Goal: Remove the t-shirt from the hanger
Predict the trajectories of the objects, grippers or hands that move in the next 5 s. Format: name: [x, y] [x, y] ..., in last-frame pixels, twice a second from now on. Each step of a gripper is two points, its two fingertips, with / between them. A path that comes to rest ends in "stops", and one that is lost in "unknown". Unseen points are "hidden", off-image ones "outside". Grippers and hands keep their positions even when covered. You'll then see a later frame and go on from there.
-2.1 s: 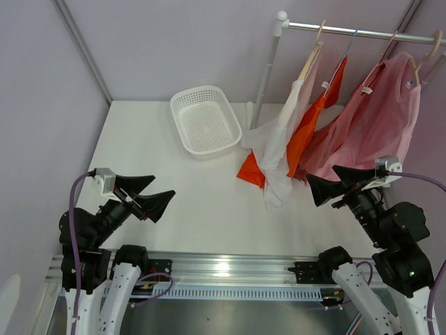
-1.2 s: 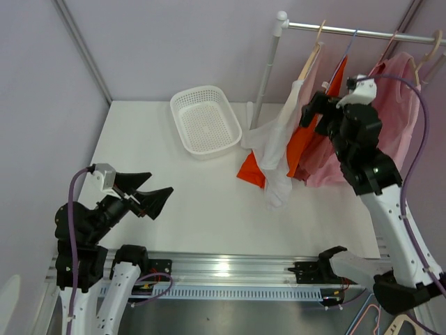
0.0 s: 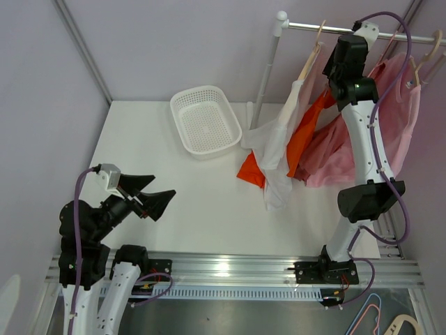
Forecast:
orange t-shirt: [293, 138] [294, 140] [293, 140] [293, 140] [289, 141] [288, 152] [294, 170] [289, 162] [285, 154] [284, 156] [282, 162]
blue wire hanger: [339, 72] [338, 71] [338, 71] [336, 71] [328, 75] [321, 101] [328, 136] [320, 117] [313, 102] stops
robot's left gripper: [155, 175]/[174, 188] [155, 175]/[174, 189] [155, 175]/[174, 189] [155, 175]/[174, 189] [154, 175]/[174, 189] [157, 175]/[176, 191] [174, 177]/[185, 201] [209, 152]/[222, 171] [252, 170]/[265, 196] [275, 167]/[290, 190] [284, 188]/[284, 188]
robot's right gripper: [335, 65]/[345, 69] [343, 61]/[343, 61] [338, 57]/[349, 61] [342, 56]/[344, 57] [334, 56]/[334, 56] [343, 61]/[343, 61] [343, 118]/[343, 118] [325, 96]/[325, 96] [318, 81]/[318, 81] [314, 82]/[314, 82] [318, 82]/[318, 82]

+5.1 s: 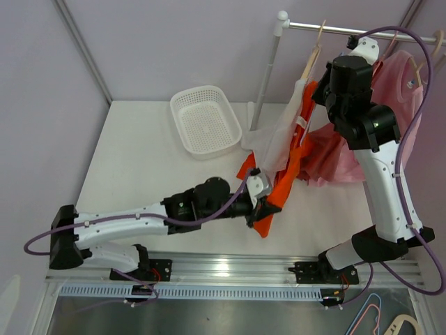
orange t-shirt: [282, 163] [282, 185] [280, 187] [264, 200] [228, 180] [193, 125] [189, 87] [194, 99] [200, 136] [201, 142] [201, 142]
white t-shirt: [279, 134] [279, 138] [281, 133] [279, 127] [278, 120] stops
blue wire hanger: [314, 106] [328, 135] [333, 138] [333, 97] [338, 73] [341, 71] [341, 76] [337, 85] [346, 85] [343, 87] [339, 85]
wooden hanger: [305, 78] [302, 77] [299, 76] [298, 75] [299, 72] stops
robot's left gripper: [282, 210]/[282, 210] [288, 229]/[288, 229] [301, 176]/[301, 176] [252, 237]/[252, 237] [215, 146]/[215, 146] [182, 51]/[182, 51] [176, 2]/[176, 2] [190, 23]/[190, 23] [199, 99]/[199, 99] [200, 128]/[212, 115] [196, 120]/[212, 109]
robot's right gripper: [323, 84]/[323, 84] [330, 96]/[330, 96] [352, 106]/[352, 106] [337, 64]/[337, 64] [353, 32]/[353, 32] [352, 36]/[352, 36] [351, 48]/[351, 48] [347, 54]/[347, 54] [340, 54]/[354, 58] [315, 34]/[340, 39] [302, 53]/[323, 57]

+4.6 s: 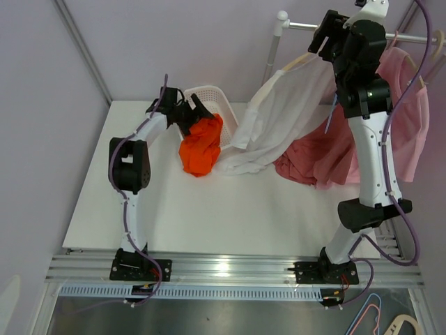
white t-shirt: [279, 119] [279, 119] [286, 117] [288, 120] [290, 120] [294, 133] [293, 141] [291, 146] [295, 152] [295, 157] [291, 168]
blue wire hanger: [341, 87] [339, 84] [336, 81] [349, 72] [353, 70] [355, 72] [355, 73] [352, 77] stops
wooden hanger: [299, 70] [298, 70] [306, 66] [310, 72] [312, 75] [315, 83] [315, 102] [307, 114] [305, 117] [303, 116] [298, 114]
robot's left gripper: [201, 131]/[214, 118] [195, 112]/[212, 102] [200, 110]/[219, 103] [201, 113]/[220, 107] [210, 116]/[229, 112] [224, 112]/[243, 116] [257, 143]/[271, 161] [285, 181]/[292, 209] [310, 166]/[321, 193] [321, 176]/[321, 176] [301, 211]/[301, 211]
robot's right gripper: [316, 33]/[340, 39] [303, 52]/[322, 56] [304, 50]/[319, 53] [313, 52]/[316, 52] [311, 49]/[314, 49] [318, 50]/[321, 50] [310, 81]/[312, 82] [299, 88]/[301, 88] [293, 92]/[295, 92] stops

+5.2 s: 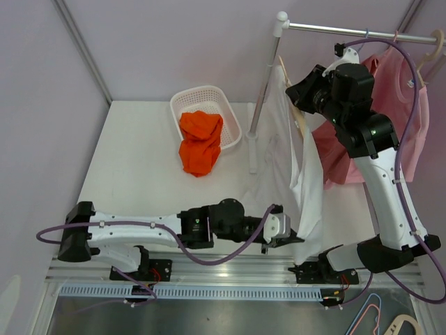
white t-shirt: [289, 173] [283, 176] [279, 162] [275, 162] [269, 165] [251, 152] [232, 145] [220, 137] [215, 123] [200, 92] [195, 106]
wooden hanger: [295, 113] [288, 117] [280, 112] [273, 113] [265, 124] [269, 127] [283, 141] [302, 145] [312, 138] [306, 104] [307, 76]
robot's left gripper: [305, 241]/[305, 241] [307, 259]/[307, 259] [304, 223]/[304, 223] [315, 223]/[315, 223] [320, 236]/[320, 236] [302, 207]/[302, 207] [214, 110]/[214, 110] [187, 52]/[187, 52] [195, 43]/[195, 43] outside [198, 43]/[198, 43]
robot's right gripper: [290, 89]/[291, 90] [284, 101]/[285, 102] [275, 93]/[276, 93] [266, 93]/[266, 94] [252, 100]/[253, 101] [253, 96]/[254, 96] [267, 118]/[268, 118] [300, 123]/[301, 123] [305, 107]/[306, 108] [304, 72]/[304, 73] [305, 45]/[306, 45]

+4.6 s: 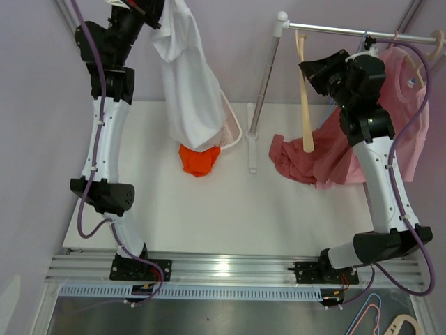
white t-shirt: [193, 82] [196, 114] [198, 119] stops
dark pink t-shirt: [333, 138] [333, 138] [333, 138] [333, 138] [333, 138] [333, 138] [333, 138] [332, 137] [325, 138] [322, 142] [321, 152]
wooden hanger: [305, 94] [307, 70] [308, 75] [300, 76] [309, 77] [308, 78] [302, 77] stops
pink wire hanger: [377, 70] [377, 70] [377, 70] hidden hidden hidden hidden hidden hidden [365, 94] [364, 102]
robot's left gripper: outside [201, 54]/[201, 54] [205, 79]/[205, 79] [189, 82]/[208, 77] [170, 96]/[193, 92] [188, 104]/[211, 112] [189, 106]/[211, 111] [185, 102]/[206, 109] [185, 103]/[207, 109] [198, 105]/[217, 116] [224, 126]/[237, 150]
robot's right gripper: [302, 64]/[303, 65] [308, 41]/[308, 42] [307, 52]/[307, 52] [311, 39]/[321, 54] [343, 41]/[364, 59] [367, 65]/[390, 82] [375, 64]/[389, 74] [379, 71]/[379, 71] [365, 67]/[365, 67] [373, 66]/[373, 66] [362, 104]/[362, 104]

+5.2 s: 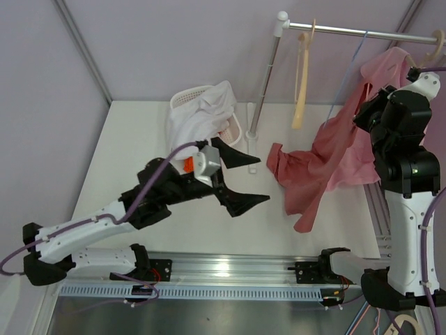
dark pink t-shirt: [318, 159] [317, 164] [316, 166] [310, 178] [303, 196] [294, 197] [264, 191] [223, 146] [200, 103] [206, 130] [207, 136]
blue wire hanger: [346, 80] [344, 80] [341, 81] [341, 80] [341, 78] [343, 79] [344, 81] [344, 81] [343, 78] [344, 80] [335, 80]
pink wire hanger: [362, 108] [355, 112] [353, 111] [354, 119] [359, 134] [370, 119] [375, 94] [375, 73] [368, 71] [359, 79] [343, 85]
robot's left gripper: [261, 161]/[270, 196] [298, 182]/[310, 210] [323, 188]/[323, 188] [324, 276]/[324, 276] [308, 194]/[308, 194] [282, 166]/[282, 166] [220, 151]/[220, 151] [219, 40]/[219, 40] outside [200, 75]/[200, 75] [201, 97]/[201, 97]
robot's right gripper: [365, 105]/[365, 105] [357, 104]/[357, 104] [352, 103]/[352, 103] [350, 104]/[350, 104] [360, 108]/[360, 108] [378, 104]/[378, 104] [382, 76]/[382, 76] [386, 53]/[386, 53] [375, 54]/[375, 54] [364, 65]/[364, 65] [348, 69]/[348, 69]

